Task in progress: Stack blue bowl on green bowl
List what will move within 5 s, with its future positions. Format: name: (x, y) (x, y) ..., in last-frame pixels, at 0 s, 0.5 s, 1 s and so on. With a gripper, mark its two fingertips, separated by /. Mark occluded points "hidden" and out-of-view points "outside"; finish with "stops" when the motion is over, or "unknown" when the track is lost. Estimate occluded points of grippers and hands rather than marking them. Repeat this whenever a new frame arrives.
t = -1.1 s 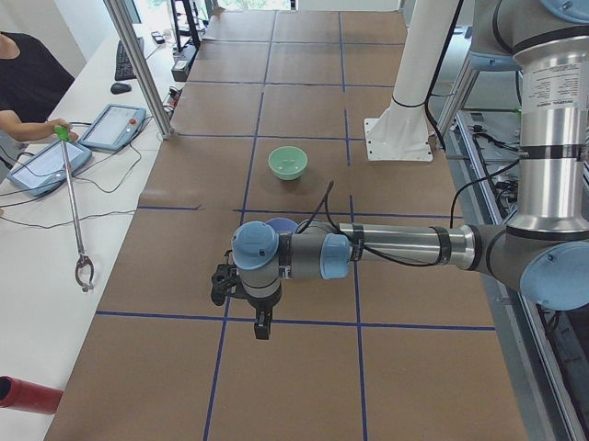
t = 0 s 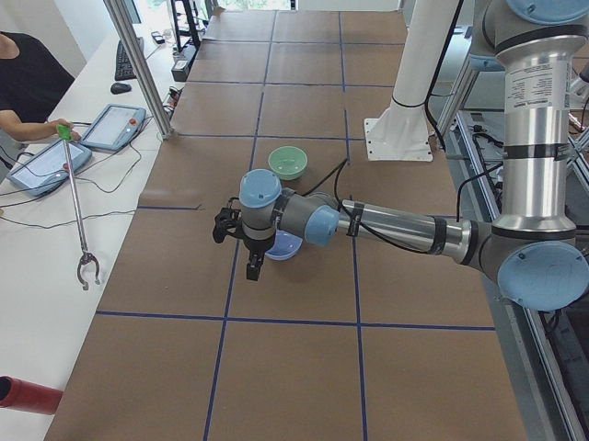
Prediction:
blue bowl: (281, 239) (281, 239) (281, 239) (281, 236) (283, 215) (285, 194) (285, 165) (284, 135) (285, 137) (286, 145) (287, 152)
robot gripper: (251, 280)/(257, 267) (263, 276)/(267, 264) (276, 272)/(277, 260) (286, 266)/(286, 254) (285, 243)/(285, 234) (284, 219)/(284, 214) (286, 187)/(286, 183) (289, 154)/(289, 150) (291, 154)/(290, 151) (293, 161)/(292, 157) (294, 166)/(293, 163)

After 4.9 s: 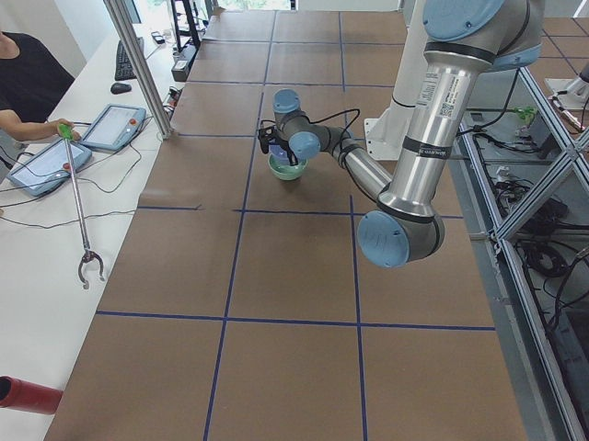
robot gripper: (294, 165)/(293, 162) (291, 169)/(290, 164) (286, 174)/(285, 165) (278, 182)/(279, 171) (255, 216)/(262, 204) (255, 254)/(261, 242) (264, 294)/(268, 280) (271, 328)/(273, 314) (271, 330)/(273, 315) (269, 330)/(271, 315) (263, 326)/(266, 311)

